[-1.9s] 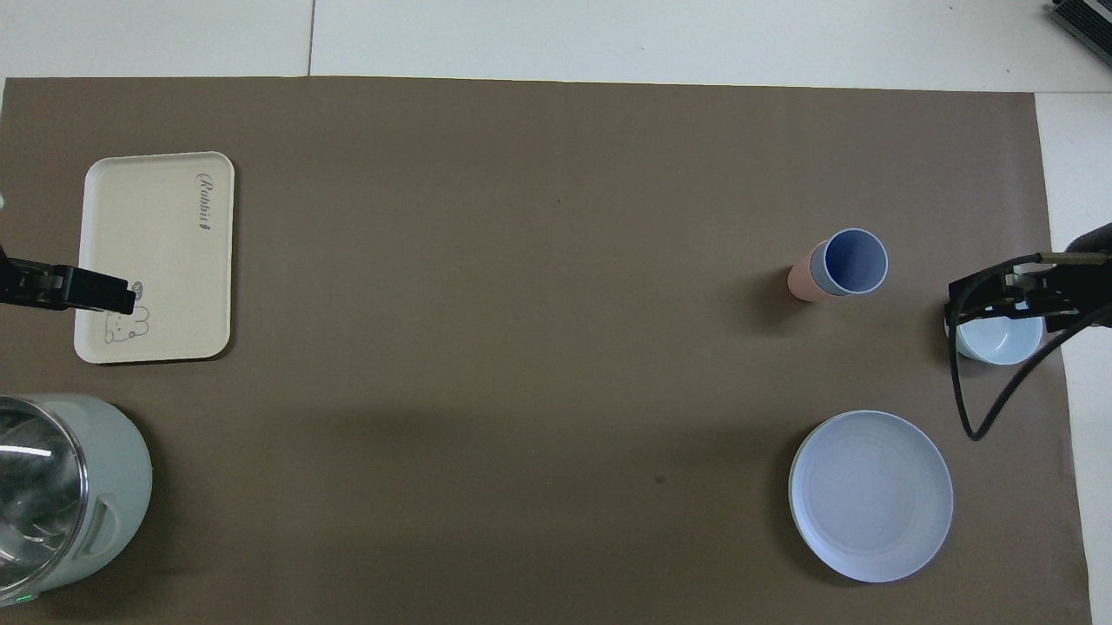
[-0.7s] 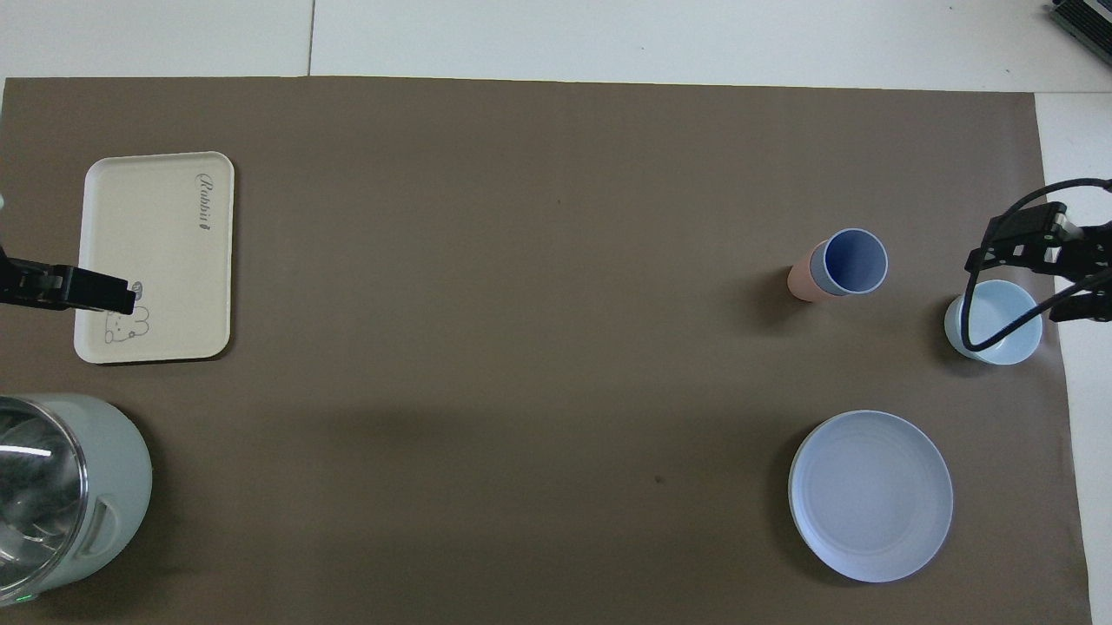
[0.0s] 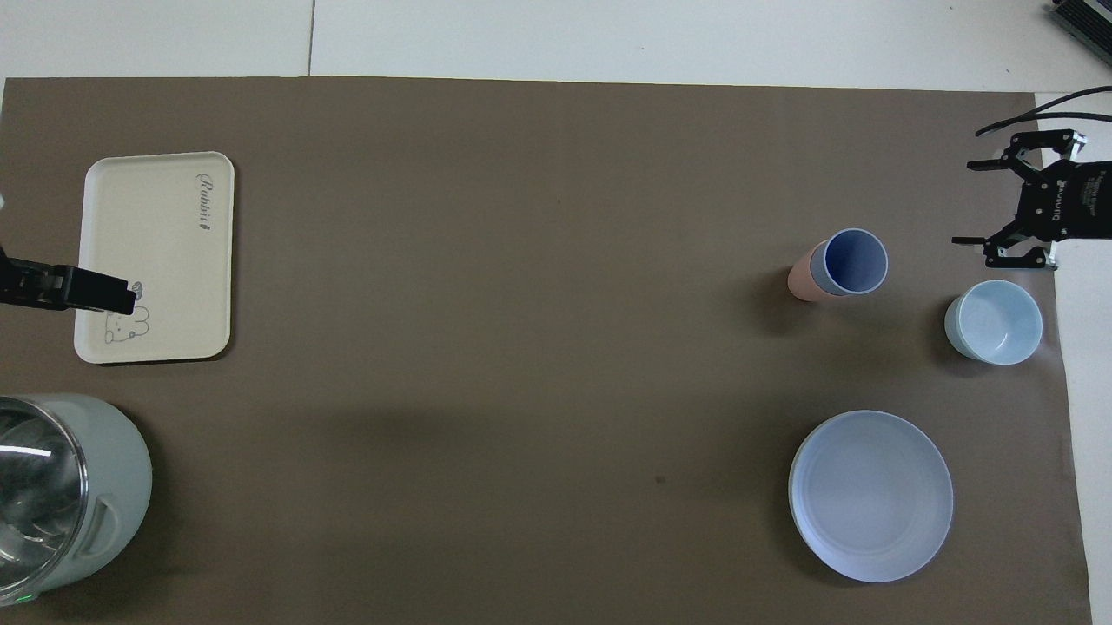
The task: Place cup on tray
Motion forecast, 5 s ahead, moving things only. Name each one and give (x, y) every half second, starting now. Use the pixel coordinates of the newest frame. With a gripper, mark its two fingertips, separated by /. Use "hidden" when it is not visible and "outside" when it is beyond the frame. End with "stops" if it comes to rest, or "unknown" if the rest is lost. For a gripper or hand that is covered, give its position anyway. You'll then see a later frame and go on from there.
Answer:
robot's right gripper: (958, 236)/(972, 167) (941, 252)/(957, 186) (932, 250)/(947, 180) (936, 256)/(942, 185) (928, 261)/(930, 193) (916, 273)/(922, 204) (880, 301)/(876, 237) (871, 299)/(865, 239) (850, 303)/(844, 243) (839, 303)/(833, 243) (822, 298)/(818, 238)

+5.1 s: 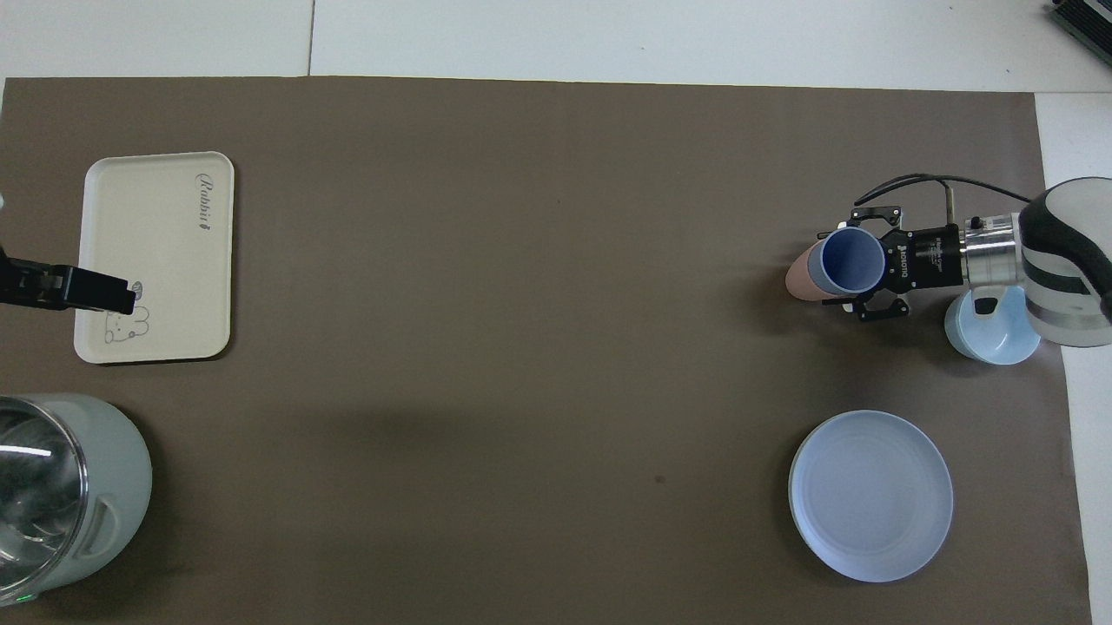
blue cup: (839, 266) (837, 266) (828, 274) (795, 273) (710, 282) (594, 309) (589, 309) (589, 309) (592, 304) (484, 269) (256, 231)
pink cup: (825, 271) (824, 271) (815, 277) (788, 276) (712, 284) (605, 311) (601, 312) (601, 312) (604, 311) (641, 298) (731, 275)
robot's left gripper: (125, 301)/(32, 295) (125, 301)/(32, 295) (125, 301)/(32, 295) (147, 309)/(54, 299) (203, 300)/(117, 303) (433, 275)/(350, 297) (552, 291)/(479, 315) (560, 280)/(518, 297) (555, 289)/(543, 295) (462, 273)/(458, 276) (222, 224)/(218, 226)
robot's right gripper: (822, 298)/(817, 239) (813, 300)/(809, 240) (798, 307)/(791, 255) (768, 313)/(755, 251) (688, 331)/(675, 267) (610, 353)/(598, 288) (603, 353)/(591, 286) (603, 352)/(592, 286) (608, 350)/(596, 284) (623, 341)/(613, 276) (725, 313)/(714, 252)

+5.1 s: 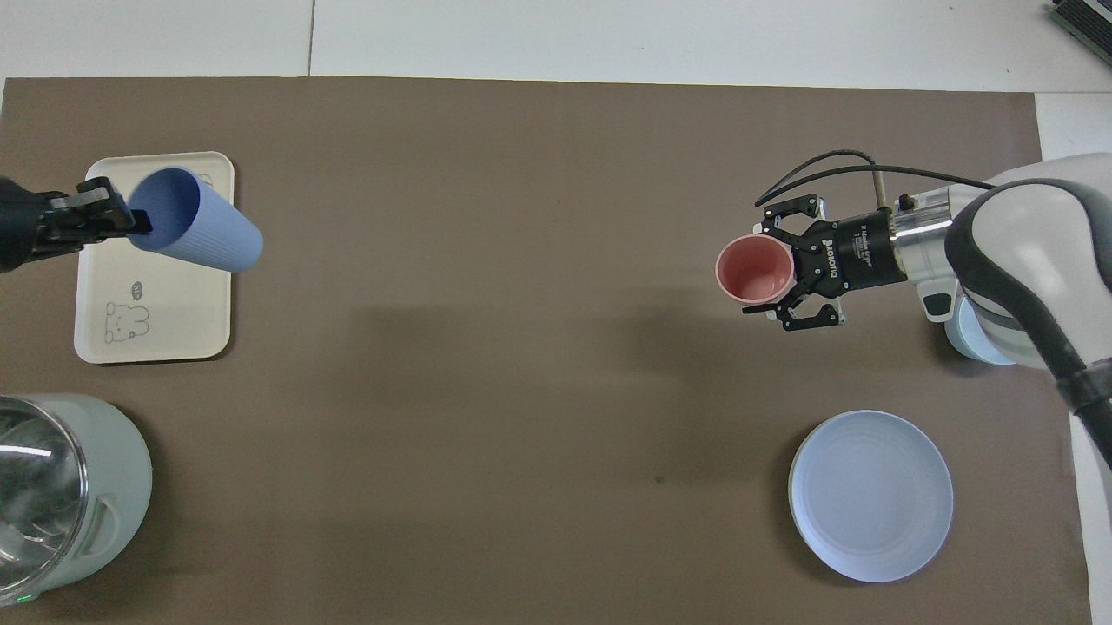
blue cup: (196, 220) (123, 215) (140, 224) stops
pink cup: (754, 269) (822, 262) (829, 259) (834, 273) (838, 276) (848, 279) stops
robot's left gripper: (150, 221)/(147, 223) (67, 213)/(64, 215) (94, 220)/(91, 221) (121, 203)/(73, 213) (132, 235)/(50, 227) (226, 294)/(143, 277) (147, 306)/(47, 289) (139, 311)/(44, 295) (142, 297)/(47, 282) (144, 295)/(49, 282) (131, 295)/(35, 285)
robot's right gripper: (741, 307)/(732, 248) (798, 296)/(792, 241) (811, 289)/(806, 237) (817, 302)/(811, 251) (826, 309)/(818, 249) (881, 311)/(863, 255) (944, 296)/(891, 266) (954, 275)/(878, 270) (974, 294)/(887, 297) (997, 298)/(905, 302) (1014, 306)/(920, 309)

